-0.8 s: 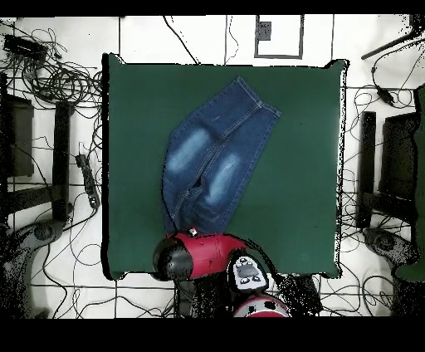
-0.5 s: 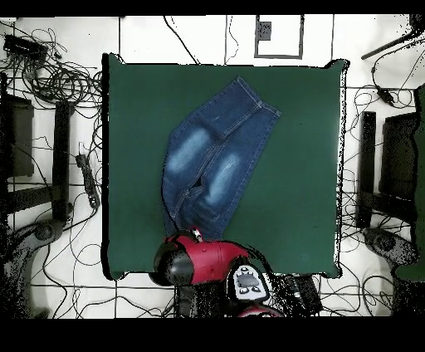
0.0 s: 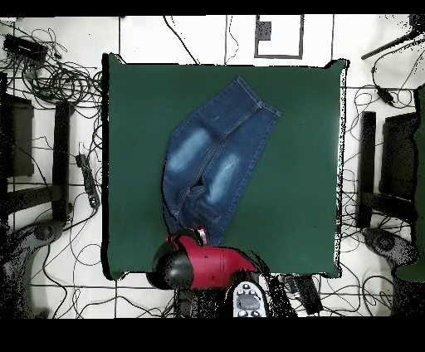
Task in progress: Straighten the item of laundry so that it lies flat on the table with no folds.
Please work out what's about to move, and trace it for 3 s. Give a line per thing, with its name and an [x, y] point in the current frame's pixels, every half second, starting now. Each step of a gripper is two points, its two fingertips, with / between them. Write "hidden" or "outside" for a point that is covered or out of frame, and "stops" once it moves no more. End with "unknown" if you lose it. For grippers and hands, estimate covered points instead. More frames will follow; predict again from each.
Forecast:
gripper: [187, 231]/[199, 228] [186, 230]/[199, 228] [184, 228]/[197, 226] [182, 227]/[195, 226] [178, 227]/[191, 225] [179, 227]/[193, 226] [181, 225]/[194, 224]

